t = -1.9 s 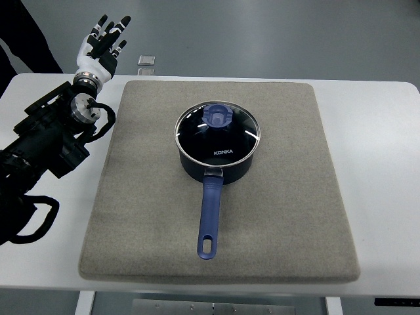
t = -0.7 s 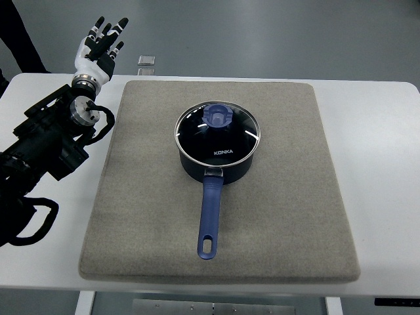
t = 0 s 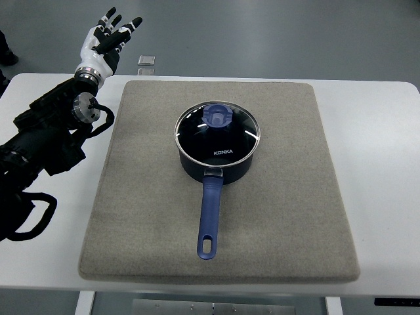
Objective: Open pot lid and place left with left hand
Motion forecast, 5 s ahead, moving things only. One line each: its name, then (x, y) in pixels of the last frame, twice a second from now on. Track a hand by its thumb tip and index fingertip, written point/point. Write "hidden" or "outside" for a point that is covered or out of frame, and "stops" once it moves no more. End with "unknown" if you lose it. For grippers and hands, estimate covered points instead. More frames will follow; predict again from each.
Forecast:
white and black robot hand: (140, 19)/(114, 9) outside outside (238, 80)/(294, 30) (217, 94)/(274, 61) (203, 109)/(260, 83) (195, 116)/(255, 95) (188, 122)/(249, 106) (183, 126)/(243, 111) (182, 133)/(242, 118) (185, 132)/(243, 117)

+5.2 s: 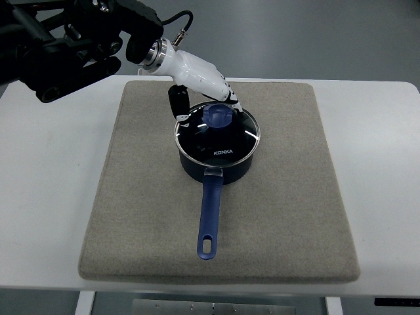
glass lid with blue knob: (217, 134) (217, 134) (217, 134) (217, 134) (217, 134) (217, 134) (217, 134) (217, 133) (219, 129) (215, 107) (180, 82)
white and black robot hand: (186, 132)/(243, 117) (190, 135)/(244, 120) (192, 130)/(247, 115) (192, 129)/(248, 114) (192, 132)/(248, 117) (189, 134)/(244, 120) (191, 134)/(239, 122) (197, 130)/(235, 121) (203, 126)/(237, 119) (201, 104)/(231, 94) (168, 81)/(193, 71)

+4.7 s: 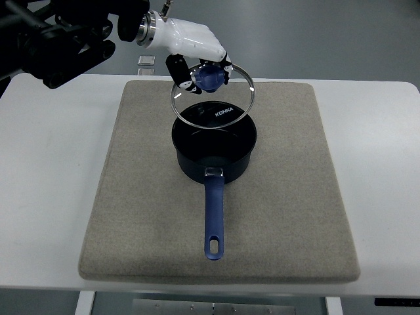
glass lid with blue knob: (213, 96) (164, 77) (146, 112) (143, 130) (143, 142) (153, 133) stops
white and black robot hand: (199, 93)/(226, 83) (153, 76)/(177, 66) (136, 109)/(160, 101) (133, 127)/(156, 119) (133, 140)/(155, 132) (145, 131)/(171, 114) (135, 132)/(175, 95) (161, 52)/(165, 20) (163, 13)/(136, 0) (149, 8)/(121, 0) (135, 4)/(105, 0)

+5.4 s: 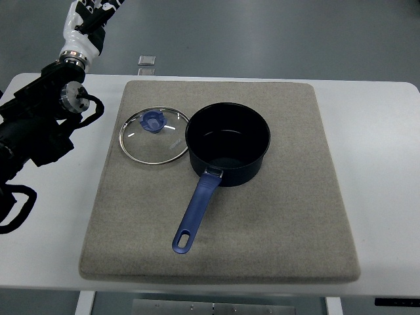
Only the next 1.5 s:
white and black robot hand: (124, 0)/(94, 0) (126, 4)/(97, 3) (128, 9)/(100, 6) (129, 12)/(103, 9)

